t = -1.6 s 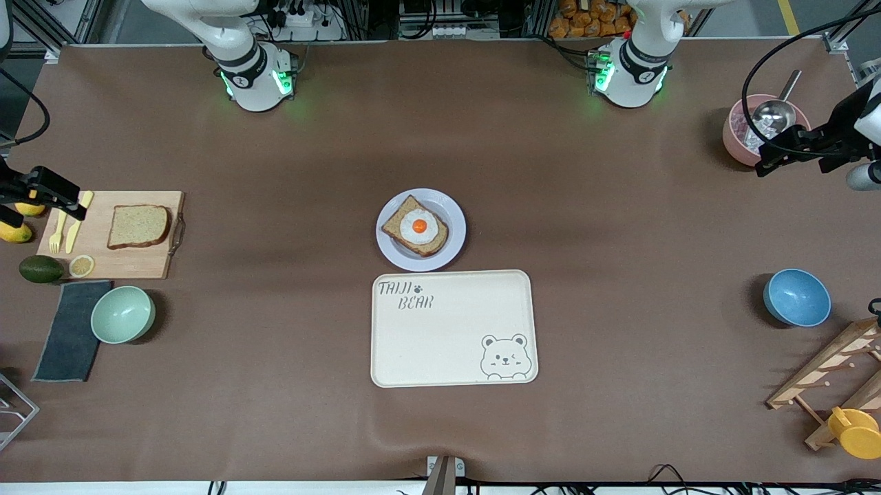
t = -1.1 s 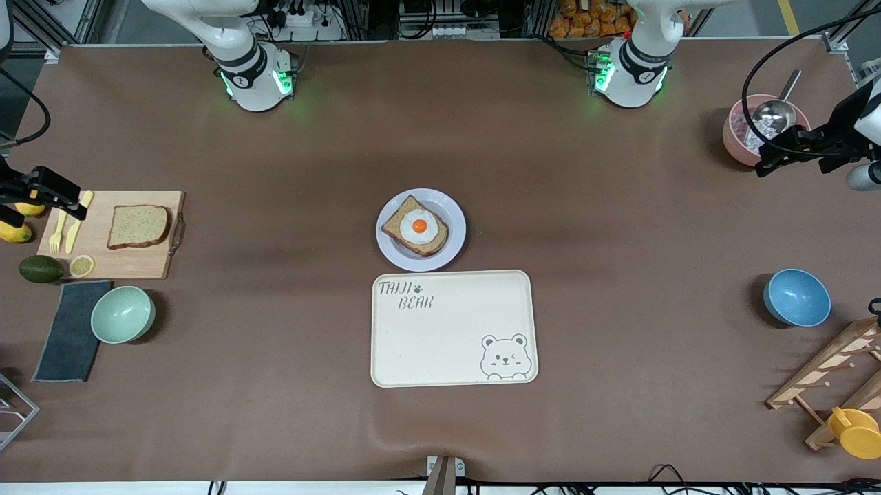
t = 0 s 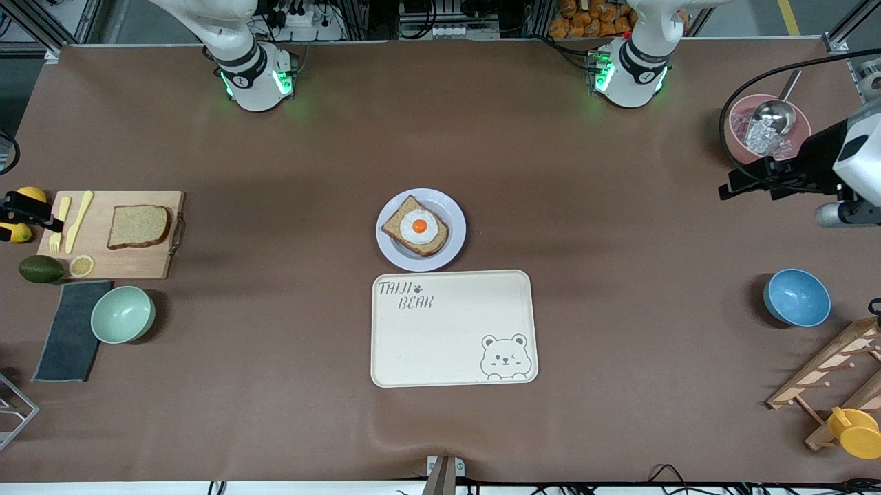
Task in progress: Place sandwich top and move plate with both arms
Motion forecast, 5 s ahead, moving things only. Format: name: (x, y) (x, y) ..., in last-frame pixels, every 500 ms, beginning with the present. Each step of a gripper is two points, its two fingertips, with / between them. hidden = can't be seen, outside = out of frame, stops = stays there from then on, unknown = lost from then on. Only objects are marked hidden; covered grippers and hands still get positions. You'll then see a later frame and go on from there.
robot's left gripper: (722, 195)/(769, 195) (659, 210)/(704, 215) (633, 224)/(674, 229) (625, 226)/(664, 231) (617, 232)/(656, 237) (610, 230)/(649, 236) (615, 235)/(654, 240) (602, 230)/(637, 235) (582, 239)/(616, 243) (544, 237)/(576, 240) (545, 226)/(574, 227)
robot's right gripper: (11, 236)/(59, 228) (20, 248)/(61, 237) (42, 260)/(78, 248) (60, 251)/(89, 240) (78, 246)/(101, 236) (90, 243)/(109, 236) (105, 240)/(119, 235) (107, 239)/(119, 235) (110, 238)/(121, 234) (115, 237)/(119, 236) (112, 240)/(114, 240)

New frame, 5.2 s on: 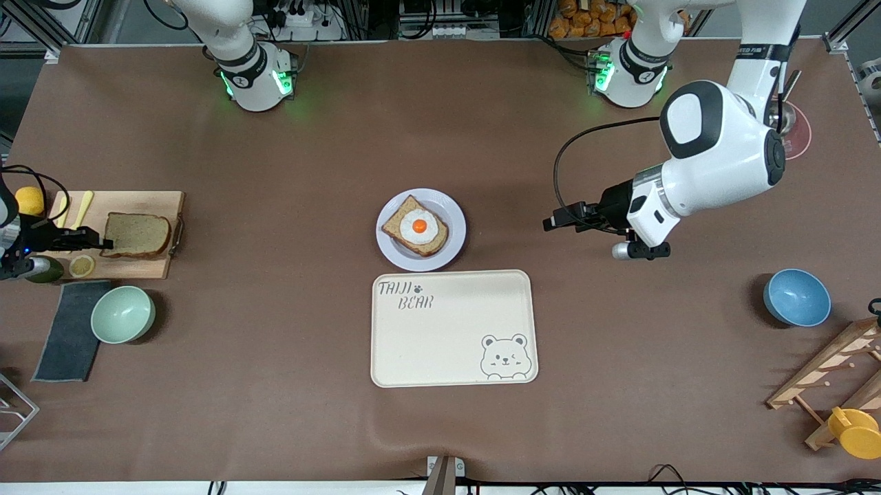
plain bread slice: (136, 235) (160, 245) (211, 246) (267, 246) (331, 246) (390, 237) (402, 233) (415, 228) stops
robot's left gripper: (545, 227)/(574, 228) (524, 229)/(549, 230) (518, 225)/(540, 227) (517, 222)/(538, 225) (508, 219)/(528, 221) (501, 218)/(519, 220) (494, 218)/(511, 219) (491, 216)/(508, 217) (486, 212)/(501, 214) (473, 206)/(487, 210) (478, 205)/(493, 210)
robot's right gripper: (109, 245)/(111, 245) (130, 256)/(132, 256) (182, 262)/(184, 262) (238, 258)/(240, 257) (306, 259)/(308, 258) (365, 246)/(368, 246) (383, 239)/(385, 239) (389, 236)/(391, 235) (393, 235)/(396, 235) (381, 238)/(402, 237) (365, 241)/(393, 241)

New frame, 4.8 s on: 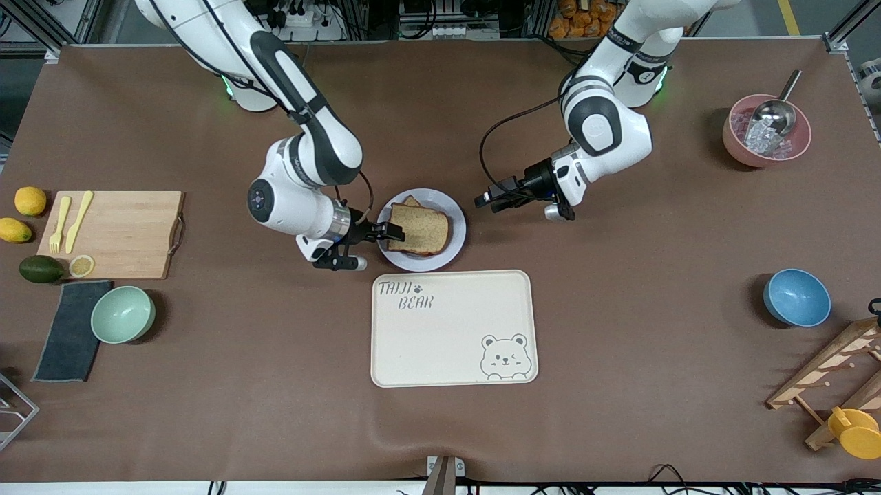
plain bread slice: (418, 228) (418, 228) (418, 228) (418, 228) (418, 228) (417, 228) (412, 229) (409, 233) (408, 239) (410, 248) (407, 255)
round white plate: (421, 230) (421, 230) (421, 230) (421, 230) (421, 230) (420, 230) (416, 231) (415, 234) (415, 239) (418, 248) (416, 255)
bread slice with fried egg: (417, 227) (417, 227) (417, 227) (417, 227) (417, 227) (416, 227) (413, 227) (412, 231) (412, 237) (414, 246) (410, 252)
robot's left gripper: (476, 205)/(492, 210) (477, 207)/(492, 213) (470, 214)/(484, 222) (463, 222)/(475, 229) (460, 226)/(469, 231) (459, 228)/(461, 229) (455, 228)/(455, 228) (451, 229)/(452, 230) (451, 232)/(452, 233) (457, 240)/(458, 241) (457, 244)/(458, 245)
robot's right gripper: (377, 238)/(403, 237) (342, 254)/(370, 257) (306, 271)/(334, 276) (234, 273)/(264, 274) (151, 278)/(185, 271) (82, 261)/(124, 247) (33, 197)/(80, 184) (25, 197)/(81, 186) (32, 199)/(91, 190) stops

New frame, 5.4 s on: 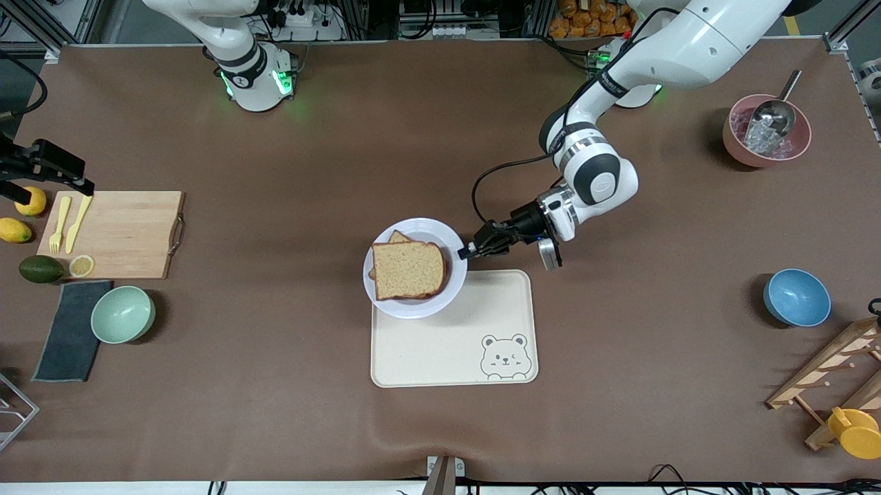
plain bread slice: (407, 269) (431, 299) (442, 304) (452, 308) (458, 313) (460, 319) (461, 325) stops
round white plate: (416, 268) (436, 295) (447, 301) (456, 305) (462, 309) (464, 315) (465, 320) stops
bread slice with fried egg: (410, 265) (431, 294) (442, 298) (452, 301) (458, 306) (460, 312) stops
robot's left gripper: (460, 257)/(461, 258) (481, 279)/(481, 279) (507, 304)/(508, 304) (511, 304)/(511, 305) (509, 297)/(509, 298) (513, 304)/(513, 304) (508, 316)/(508, 316) (507, 316)/(510, 318) (516, 316)/(522, 317) (536, 314)/(552, 315) (586, 317)/(614, 322)

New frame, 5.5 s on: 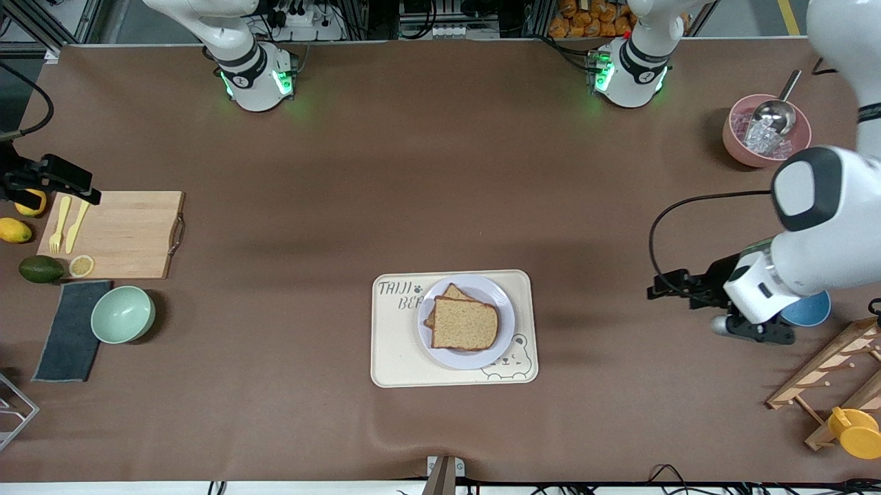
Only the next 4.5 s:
robot's left gripper: (651, 295)/(690, 303) (712, 254)/(763, 259) (748, 211)/(807, 213) (754, 180)/(816, 179) (762, 175)/(824, 172) stops

